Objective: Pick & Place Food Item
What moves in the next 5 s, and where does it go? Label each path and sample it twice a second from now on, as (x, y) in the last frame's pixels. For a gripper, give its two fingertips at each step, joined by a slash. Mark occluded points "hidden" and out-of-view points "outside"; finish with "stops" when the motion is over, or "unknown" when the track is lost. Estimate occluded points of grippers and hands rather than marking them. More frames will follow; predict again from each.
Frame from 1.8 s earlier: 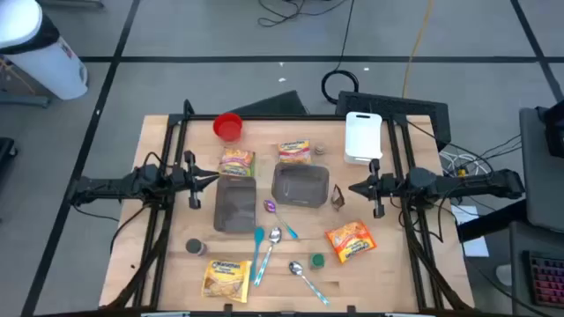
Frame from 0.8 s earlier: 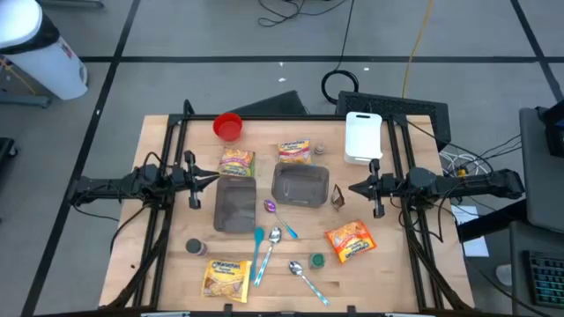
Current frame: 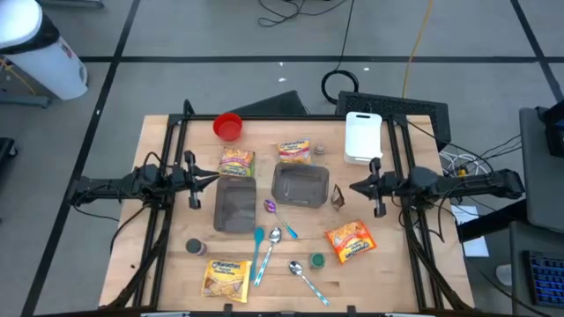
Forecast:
robot's left gripper: (220, 174)/(220, 177) (220, 174)/(220, 177) (220, 174)/(220, 177) (210, 160)/(211, 162) (201, 151)/(201, 154) (206, 147)/(207, 149) (199, 136)/(199, 138) (208, 137)/(207, 140) (213, 128)/(215, 134) (208, 122)/(212, 126) (221, 130)/(225, 136)
robot's right gripper: (348, 189)/(348, 189) (349, 179)/(349, 179) (331, 162)/(331, 162) (327, 148)/(327, 148) (318, 137)/(318, 137) (318, 134)/(318, 134) (318, 134)/(318, 134) (318, 134)/(318, 134) (317, 136)/(319, 132) (316, 140)/(320, 130) (313, 145)/(316, 134)

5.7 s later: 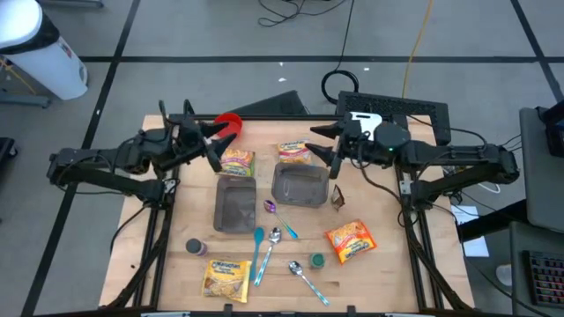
robot's left gripper: (231, 122)/(238, 133) (241, 133)/(248, 144) (240, 140)/(246, 151) (250, 177)/(254, 187) (256, 217)/(263, 224) (270, 203)/(276, 209) (264, 163)/(267, 171) (255, 146)/(260, 156) (259, 152)/(262, 163) (259, 144)/(263, 155) (262, 141)/(265, 151)
robot's right gripper: (304, 145)/(309, 131) (290, 157)/(295, 143) (292, 152)/(296, 139) (294, 182)/(296, 169) (305, 222)/(303, 209) (311, 230)/(307, 219) (310, 225)/(306, 214) (308, 213)/(304, 203) (306, 204)/(303, 194) (304, 195)/(302, 185) (303, 189)/(302, 180)

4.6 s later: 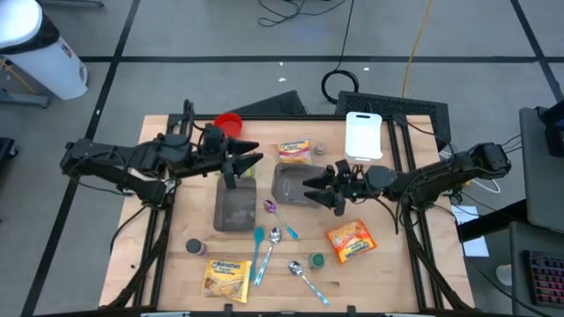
robot's left gripper: (260, 144)/(264, 154) (263, 140)/(266, 150) (273, 147)/(275, 157) (275, 147)/(277, 155) (276, 147)/(276, 152) (274, 137)/(277, 147) (274, 135)/(277, 147) (275, 137)/(276, 149) (275, 147)/(276, 158) (271, 191)/(275, 203) (262, 229)/(268, 242)
robot's right gripper: (304, 193)/(302, 184) (303, 188)/(302, 179) (303, 189)/(302, 180) (303, 189)/(302, 180) (303, 189)/(302, 180) (303, 189)/(302, 180) (303, 189)/(302, 180) (303, 189)/(302, 180) (303, 189)/(302, 180) (304, 201)/(302, 191) (319, 192)/(318, 181)

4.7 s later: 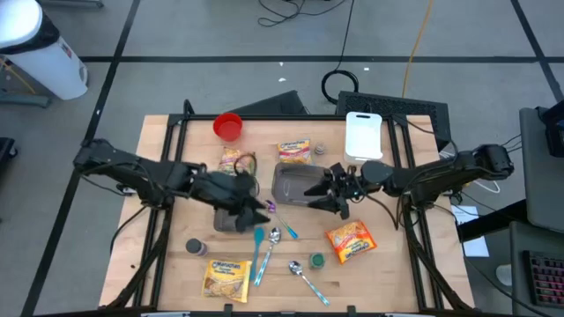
robot's left gripper: (265, 209)/(270, 221) (265, 228)/(270, 242) (279, 214)/(279, 232) (275, 217)/(276, 235) (272, 225)/(275, 240) (273, 225)/(277, 240) (275, 220)/(279, 234) (279, 221)/(281, 232) (276, 226)/(279, 237) (274, 228)/(276, 239) (276, 231)/(277, 234)
robot's right gripper: (307, 204)/(304, 194) (325, 186)/(324, 175) (325, 182)/(325, 170) (333, 169)/(334, 158) stops

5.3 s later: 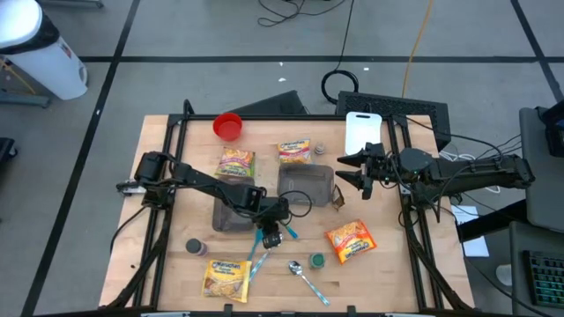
metal spoon with blue patterned handle: (264, 255) (267, 257) (287, 232) (297, 189) (303, 179) (306, 181) (307, 181) (306, 181) (310, 175) (331, 149) (357, 115)
robot's left gripper: (277, 233)/(277, 234) (280, 232)/(280, 232) (293, 201)/(293, 201) (294, 151)/(294, 151) (301, 149)/(301, 149) (304, 151)/(304, 151) (305, 151)/(305, 152) (308, 153)/(308, 153) (311, 141)/(313, 148) (286, 128)/(288, 137) (265, 134)/(267, 145)
robot's right gripper: (335, 172)/(337, 161) (335, 172)/(337, 161) (334, 172)/(336, 162) (317, 182)/(318, 174) (306, 175)/(307, 168) (304, 175)/(305, 171) (304, 174)/(305, 174) (305, 174)/(305, 174) (306, 172)/(306, 172) (334, 139)/(334, 139) (361, 104)/(361, 104)

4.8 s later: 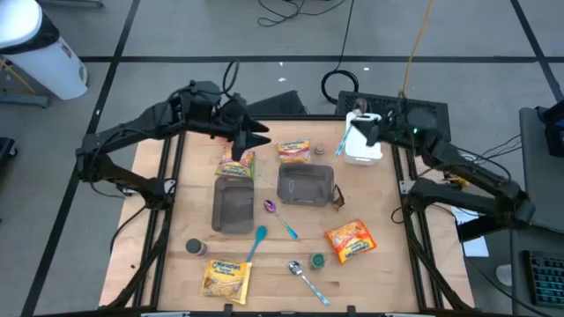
metal spoon with blue patterned handle: (350, 127) (368, 98) (368, 126) (366, 131) (365, 136) (364, 142) stops
robot's left gripper: (269, 130)/(271, 140) (272, 155)/(271, 165) (283, 168)/(279, 175) (284, 157)/(282, 164) (284, 152)/(282, 159) (284, 151)/(283, 158) (283, 150)/(283, 157) stops
robot's right gripper: (351, 120)/(351, 120) (367, 92)/(367, 92) (366, 115)/(366, 115) (362, 130)/(362, 130) (363, 135)/(363, 135) (364, 139)/(364, 139) (365, 144)/(365, 144) (366, 144)/(366, 145) (364, 142)/(368, 145) (364, 139)/(368, 142) (363, 131)/(367, 134)

